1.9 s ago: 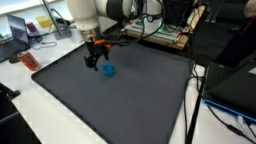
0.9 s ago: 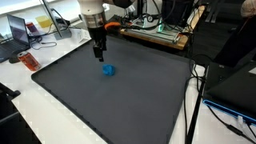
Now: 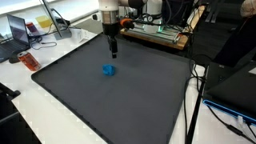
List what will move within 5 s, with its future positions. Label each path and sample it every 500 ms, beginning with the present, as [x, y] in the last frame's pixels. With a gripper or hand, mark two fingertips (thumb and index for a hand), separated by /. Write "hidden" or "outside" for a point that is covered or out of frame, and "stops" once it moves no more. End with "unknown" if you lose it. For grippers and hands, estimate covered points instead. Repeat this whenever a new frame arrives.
white VR controller: hidden hidden hidden hidden hidden hidden hidden hidden hidden [253, 36] [240, 34]
human hand: outside outside outside outside outside outside outside outside outside [252, 31]/[248, 43] [238, 29]/[230, 43]
gripper: [112, 51]/[114, 58] [117, 51]/[118, 59] [120, 51]/[120, 60] [125, 48]/[126, 60] [124, 48]/[124, 59] [119, 46]/[123, 59] [113, 50]/[119, 67] [104, 56]/[114, 73] [99, 61]/[111, 76] [96, 61]/[107, 73] [94, 63]/[103, 74]

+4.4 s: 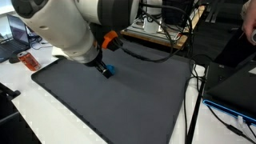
white VR controller: [254, 36] [243, 34] [227, 32] hidden hidden hidden hidden hidden hidden hidden hidden
human hand: [254, 31]/[252, 43] [241, 29]/[233, 44] [226, 28]/[219, 42] outside outside outside outside outside outside outside outside
gripper: [96, 61]/[107, 74] [95, 62]/[104, 74] [93, 65]/[100, 76] [89, 65]/[95, 74] [89, 65]/[95, 73] [89, 61]/[94, 69] [85, 59]/[89, 64] [86, 60]/[90, 62] [83, 60]/[88, 59] [86, 56]/[92, 53] [93, 51]/[100, 45]

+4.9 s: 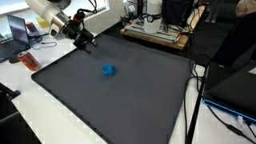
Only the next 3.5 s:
gripper: [91, 53]/[97, 47] [101, 48]/[108, 41] [107, 47]/[114, 42] [108, 46]/[115, 41] [105, 49]/[112, 47] [105, 49]/[111, 51] [110, 50]/[116, 54] [109, 49]/[116, 55]

